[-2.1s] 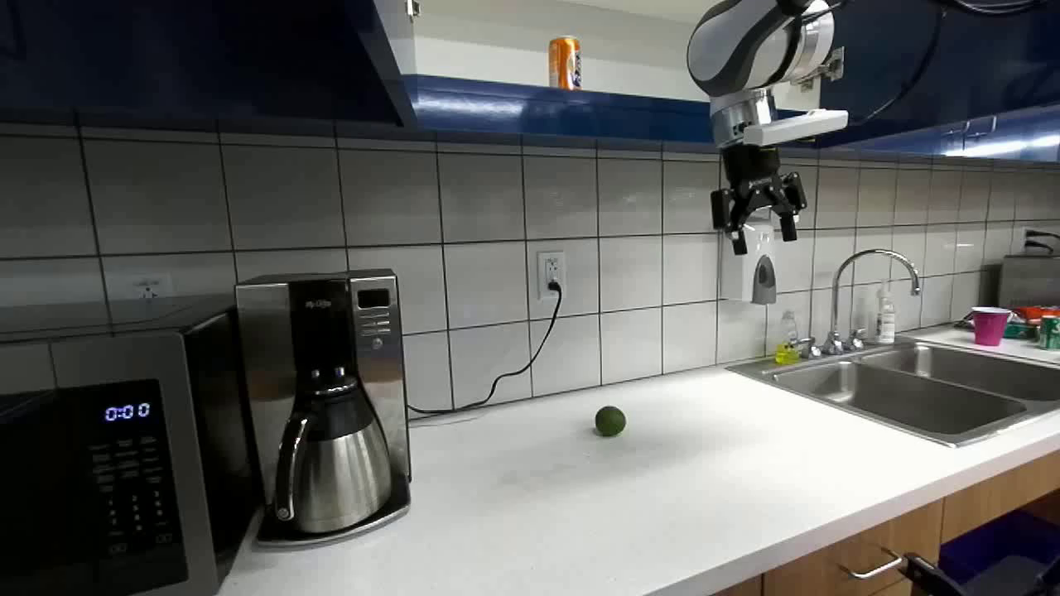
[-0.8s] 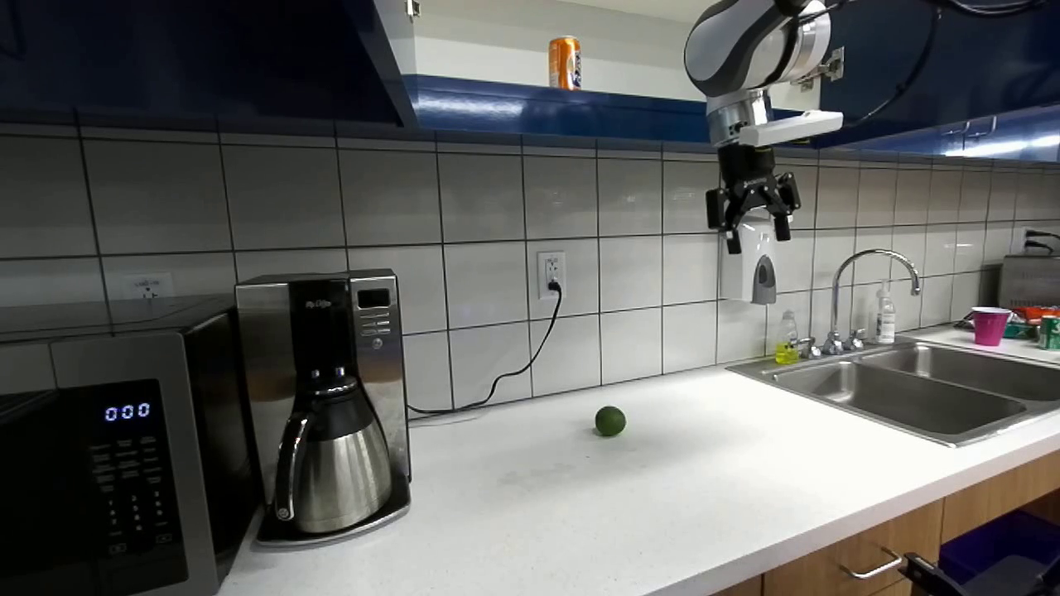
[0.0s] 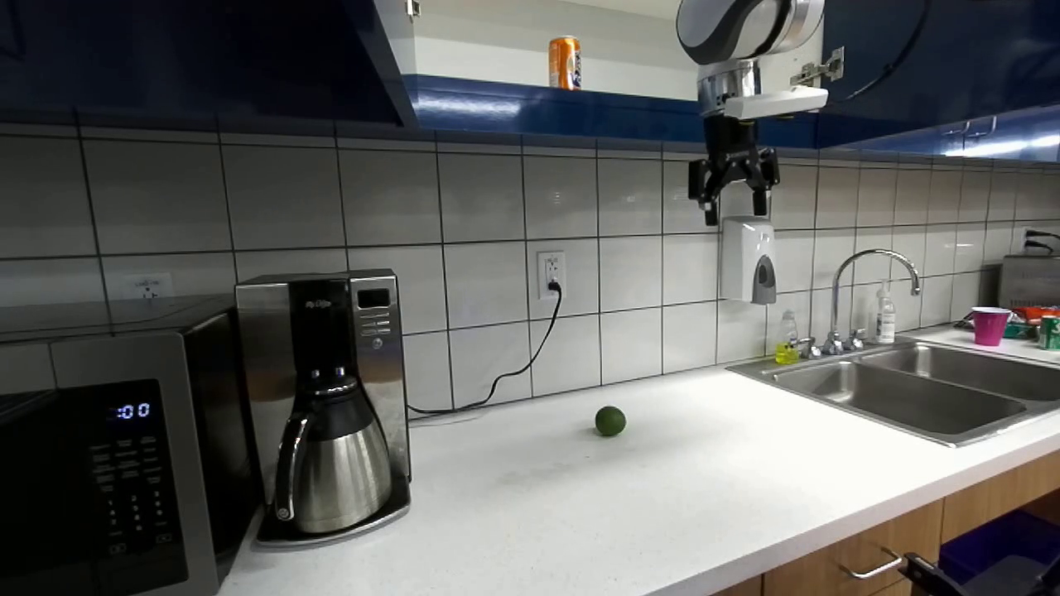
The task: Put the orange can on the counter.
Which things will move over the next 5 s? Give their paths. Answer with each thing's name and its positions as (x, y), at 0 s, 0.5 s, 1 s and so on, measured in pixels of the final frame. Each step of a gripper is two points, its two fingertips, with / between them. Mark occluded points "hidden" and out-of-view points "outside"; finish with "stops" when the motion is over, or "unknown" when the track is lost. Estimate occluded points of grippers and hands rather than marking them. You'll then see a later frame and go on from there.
gripper: (758, 214)/(715, 225) (744, 185)/(702, 194) (729, 147)/(686, 155) (712, 114)/(668, 119) (701, 94)/(656, 97) (687, 80)/(643, 82) (672, 68)/(627, 68) (655, 65)/(610, 64) (641, 68)/(597, 67) (626, 73)/(582, 71) (610, 78)/(566, 76)

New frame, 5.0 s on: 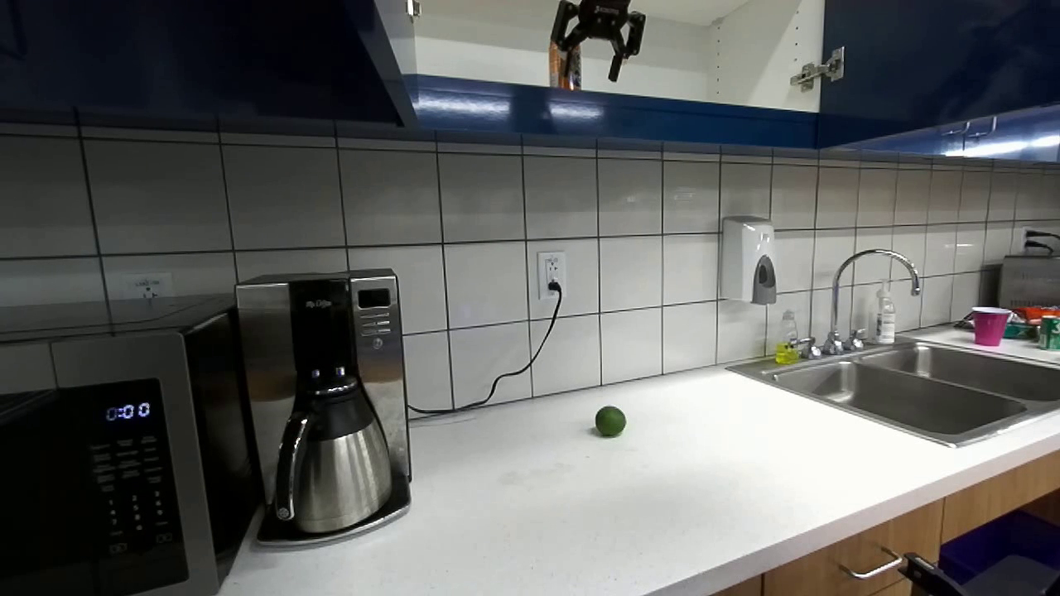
orange soda can: (565, 65) (565, 65) (565, 65) (565, 65) (566, 66) (573, 67) (583, 68) (598, 66) (605, 60) (610, 50) (622, 37)
gripper: (610, 78)/(566, 76) (599, 81)/(556, 78) (593, 81)/(550, 78) (589, 82)/(545, 79) (581, 88)/(547, 87) (576, 91)/(548, 89) (589, 90)/(561, 89) (609, 85)/(580, 86) (616, 78)/(586, 79) (622, 62)/(591, 63) (634, 50)/(602, 50)

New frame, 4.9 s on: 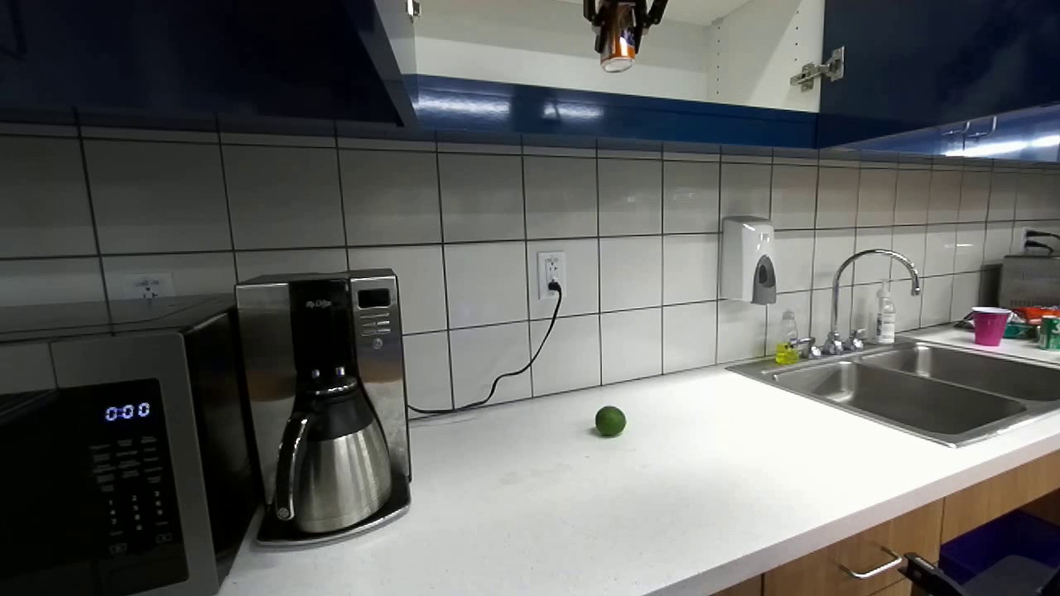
orange soda can: (619, 36) (638, 41) (657, 72) (673, 111) (679, 151) (682, 187) (687, 238) (691, 289) (693, 338) (694, 361) (693, 364)
gripper: (631, 50)/(600, 51) (651, 54)/(618, 55) (671, 80)/(638, 82) (687, 123)/(655, 128) (694, 161)/(663, 166) (694, 196)/(664, 202) (705, 241)/(676, 248) (707, 298)/(679, 306) (706, 348)/(679, 356) (705, 371)/(679, 380) (705, 370)/(679, 378)

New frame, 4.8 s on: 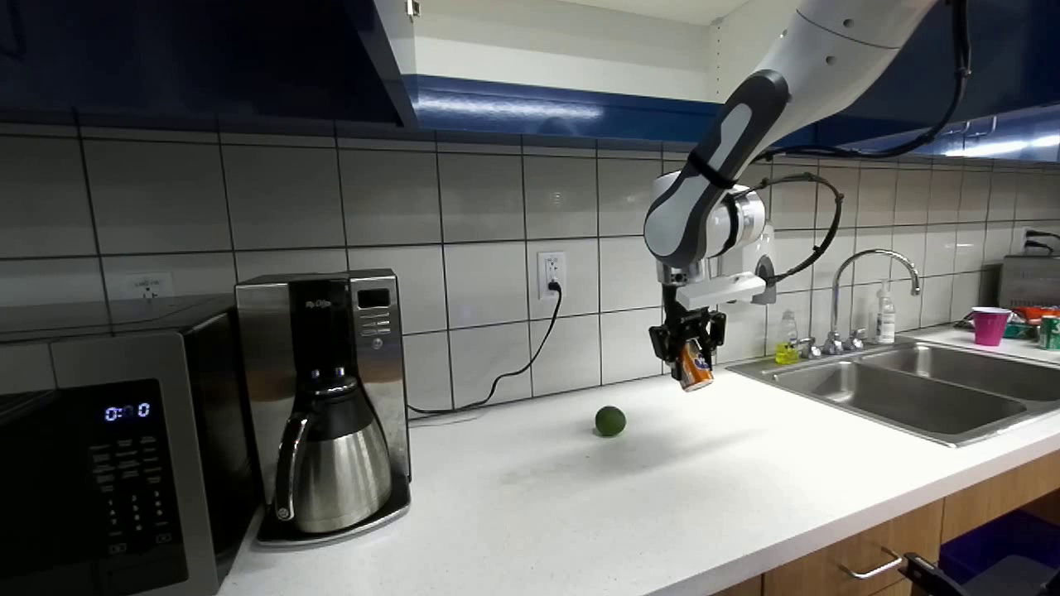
orange soda can: (694, 363) (690, 365) (686, 370) (675, 389) (664, 407) (655, 411) stops
gripper: (705, 370)/(679, 378) (705, 370)/(679, 379) (698, 377)/(672, 385) (693, 401)/(667, 410) (675, 415)/(650, 423) (666, 418)/(641, 425) (661, 422)/(636, 429) (664, 421)/(635, 429) (672, 419)/(633, 430) (687, 417)/(646, 428) (710, 406)/(668, 418)

